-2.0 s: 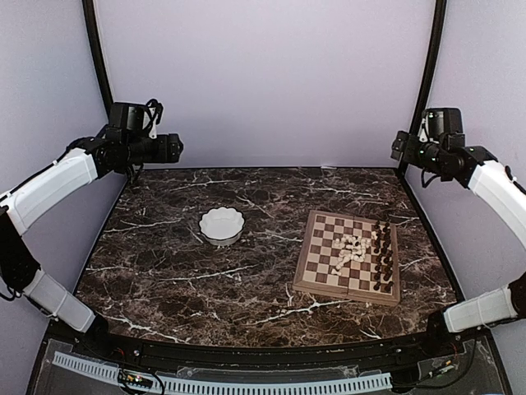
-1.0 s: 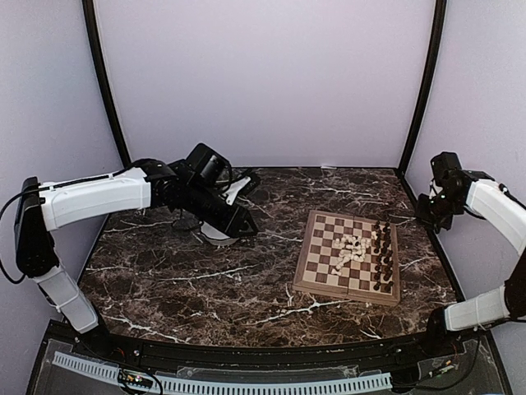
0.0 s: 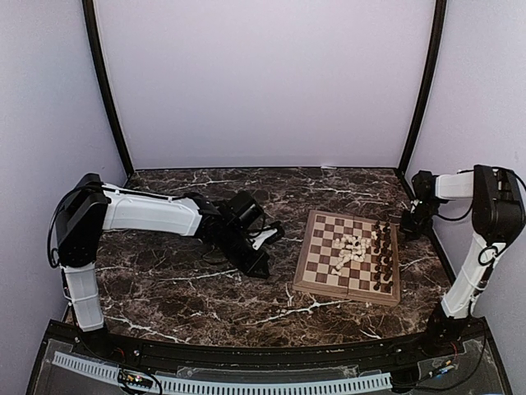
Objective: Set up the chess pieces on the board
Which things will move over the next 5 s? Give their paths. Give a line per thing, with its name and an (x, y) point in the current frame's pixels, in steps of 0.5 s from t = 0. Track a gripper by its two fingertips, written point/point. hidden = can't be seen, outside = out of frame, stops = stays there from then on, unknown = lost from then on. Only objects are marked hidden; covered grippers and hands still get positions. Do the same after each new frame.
wooden chessboard: (349, 257) (348, 257) (342, 262) (339, 267) (339, 267) (339, 267) (336, 269) (329, 272) (322, 273) (318, 272) (316, 269)
tall white chess piece: (343, 261) (341, 262) (336, 267) (333, 274) (333, 274) (333, 274) (331, 276) (327, 279) (324, 277) (326, 273) (329, 268)
white chess rook: (347, 239) (345, 239) (336, 243) (330, 249) (330, 249) (330, 249) (326, 250) (316, 254) (309, 255) (306, 254) (309, 251)
white chess pawn: (336, 244) (334, 244) (326, 249) (321, 256) (321, 256) (321, 256) (318, 258) (312, 263) (307, 265) (305, 267) hidden
robot's left gripper: (267, 276)/(267, 276) (272, 279)/(273, 279) (277, 282)/(277, 282) (273, 296)/(273, 296) (275, 282)/(276, 282) (281, 262)/(282, 262) (270, 295)/(270, 296) (284, 316)/(284, 316) (291, 322)/(291, 322) (302, 319)/(303, 320) (316, 314)/(318, 316)
robot's right gripper: (406, 238)/(406, 238) (395, 225)/(395, 225) (375, 219)/(375, 219) (349, 217)/(349, 217) (355, 214)/(356, 214) (382, 220)/(384, 221) (374, 228)/(376, 229) (353, 227)/(354, 227) (324, 218)/(325, 218) (302, 216)/(303, 216) (299, 213)/(301, 214)

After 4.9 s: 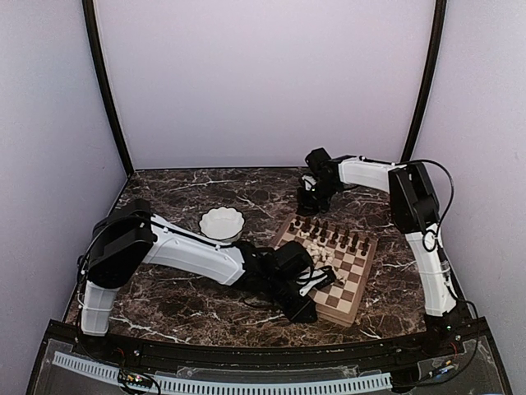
tall white chess piece: (329, 269) (330, 267) (330, 267) (330, 267) (330, 267) (330, 267) (330, 267) (328, 269) (318, 290) (309, 332) (310, 350)
robot's left gripper: (313, 317)/(315, 318) (308, 286)/(314, 294) (275, 262)/(288, 272) (256, 256)/(275, 265) (253, 256)/(273, 265) (252, 259)/(271, 266) (253, 260)/(272, 267) (253, 260)/(272, 268) (254, 261)/(273, 268) (256, 261)/(274, 268) (234, 281)/(248, 292)
robot's right gripper: (297, 215)/(298, 215) (323, 172)/(331, 175) (351, 229)/(359, 230) (321, 263)/(333, 258) (325, 262)/(334, 256) (326, 266)/(333, 262) (327, 263)/(332, 261) (326, 263)/(328, 262) (320, 266)/(322, 265) (321, 275)/(323, 274) (303, 315)/(310, 304)

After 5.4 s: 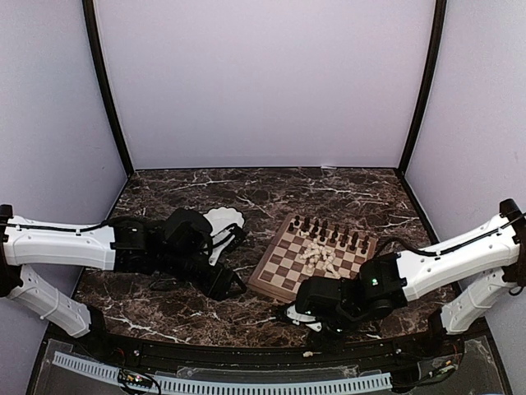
tall white chess piece: (311, 354) hidden hidden hidden (293, 309) (282, 268) (280, 268) (287, 265) hidden hidden hidden
robot's left gripper: (232, 279)/(245, 290) (229, 279)/(243, 291) (226, 276)/(240, 287) (226, 275)/(239, 285) (246, 265)/(259, 272) (269, 267)/(275, 266) (273, 266)/(275, 265) (280, 250)/(283, 251) (290, 268)/(294, 271) (287, 273)/(290, 277) (288, 279)/(291, 282)
robot's right gripper: (310, 349)/(314, 339) (313, 356)/(317, 343) (316, 358)/(318, 347) (315, 353)/(316, 347) (290, 302)/(293, 297) (281, 281)/(285, 276) (277, 278)/(280, 273) (323, 253)/(339, 244) (336, 258)/(354, 254) stops

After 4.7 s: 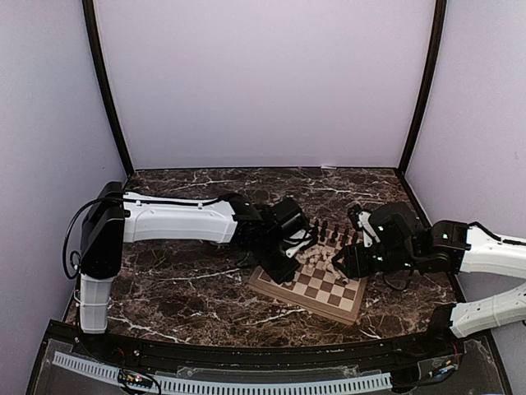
robot's left gripper: (288, 276)/(291, 279) (287, 278)/(291, 282) (286, 277)/(290, 282) (288, 277)/(293, 282) (284, 268)/(298, 283) (253, 249)/(269, 263) (246, 254)/(262, 266) (247, 253)/(263, 265) (248, 252)/(265, 263) (248, 252)/(265, 263) (233, 249)/(252, 258)
robot's right gripper: (334, 260)/(352, 255) (332, 259)/(351, 254) (329, 260)/(347, 255) (328, 260)/(346, 255) (324, 263)/(340, 258) (304, 259)/(316, 254) (305, 258)/(315, 253) (308, 259)/(313, 257) (304, 256)/(310, 254) (306, 259)/(310, 258) (292, 241)/(296, 239)

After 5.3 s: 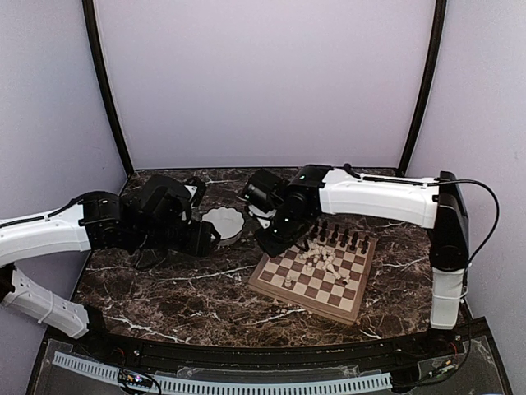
white chess pawn: (309, 267) (309, 267) (309, 267) (309, 267) (309, 267) (309, 267) (309, 267) (309, 267) (309, 267) (307, 266) (290, 263)
robot's left gripper: (199, 233)/(220, 238) (184, 229)/(205, 232) (184, 229)/(205, 233) (185, 232)/(205, 235) (188, 234)/(209, 238) (202, 234)/(222, 239) (207, 234)/(227, 239) (211, 234)/(232, 240) stops
robot's right gripper: (269, 251)/(273, 248) (265, 269)/(269, 266) (264, 273)/(267, 271) (262, 275)/(268, 270) (266, 262)/(274, 257) (301, 261)/(307, 258) (303, 263)/(310, 259) (301, 256)/(308, 252) (304, 262)/(310, 258) (306, 265)/(309, 263) (285, 254)/(288, 252)

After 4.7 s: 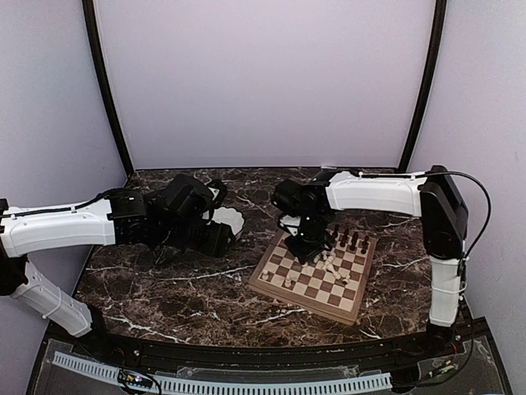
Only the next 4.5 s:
white chess pawn: (305, 265) (276, 262) (271, 265) stops
robot's left gripper: (214, 233)/(234, 240) (208, 232)/(228, 238) (204, 231)/(224, 236) (203, 231)/(224, 237) (204, 231)/(224, 237) (213, 230)/(234, 237) (216, 231)/(236, 238) stops
robot's right gripper: (302, 261)/(305, 260) (274, 259)/(276, 258) (269, 261)/(271, 260) (268, 265)/(271, 263) (264, 256)/(271, 251) (306, 228)/(311, 226) (313, 235)/(318, 233) (312, 236)/(316, 234) (311, 240)/(316, 237) (310, 237)/(312, 236)

